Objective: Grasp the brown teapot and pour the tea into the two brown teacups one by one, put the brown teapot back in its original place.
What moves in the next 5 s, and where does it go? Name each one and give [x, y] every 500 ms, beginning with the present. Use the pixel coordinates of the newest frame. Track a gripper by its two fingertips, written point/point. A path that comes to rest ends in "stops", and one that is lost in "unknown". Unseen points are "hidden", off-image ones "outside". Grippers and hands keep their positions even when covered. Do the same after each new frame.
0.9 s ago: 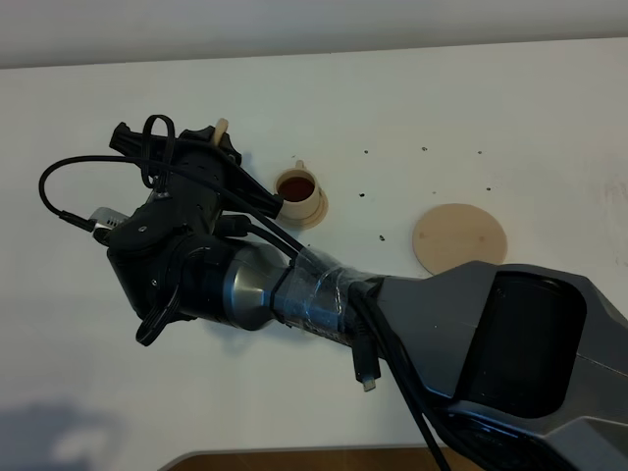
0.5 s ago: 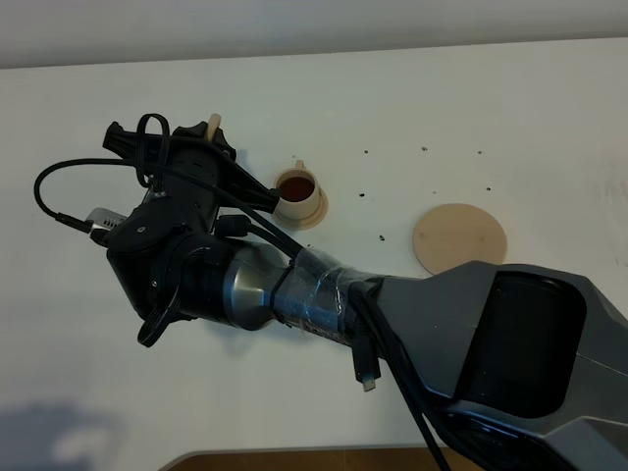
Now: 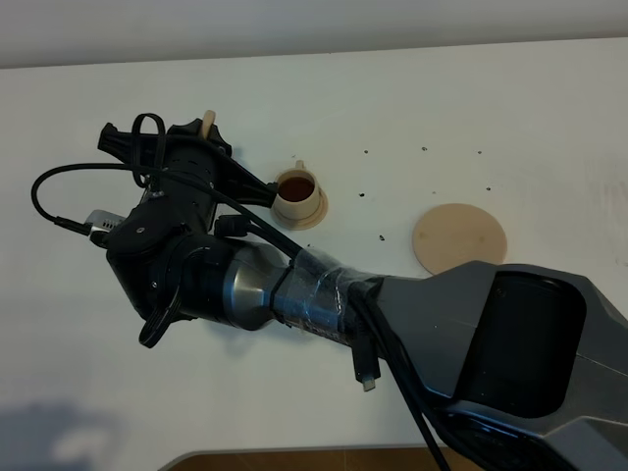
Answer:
brown teapot: [189, 182] [191, 184] [193, 187] [200, 195] hidden [203, 249] [217, 255] [247, 202] [421, 197] [457, 235] [457, 235]
black robot gripper: [213, 137]/[198, 132] [217, 142]/[202, 136] [221, 146]/[206, 140] [238, 161]/[225, 150] [254, 198]/[248, 183] [258, 248]/[258, 233] [267, 279]/[272, 265] [292, 229]/[304, 217] [449, 236]/[463, 228] [477, 271]/[492, 264] [475, 272]/[490, 265]

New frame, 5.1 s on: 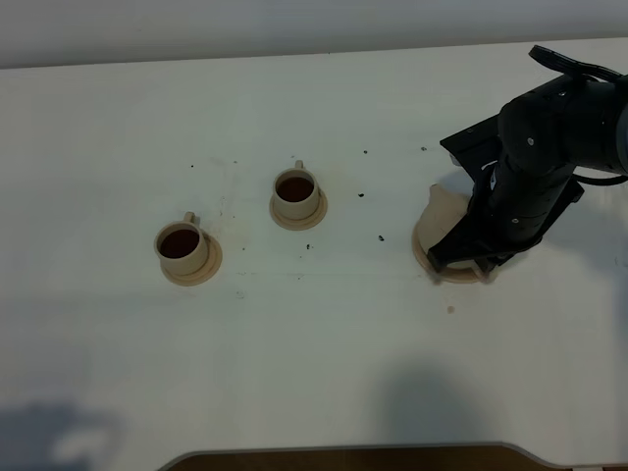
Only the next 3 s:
black robot gripper: [475, 272]/[490, 265] [473, 285]/[525, 262] [532, 340]/[581, 347] outside outside outside outside

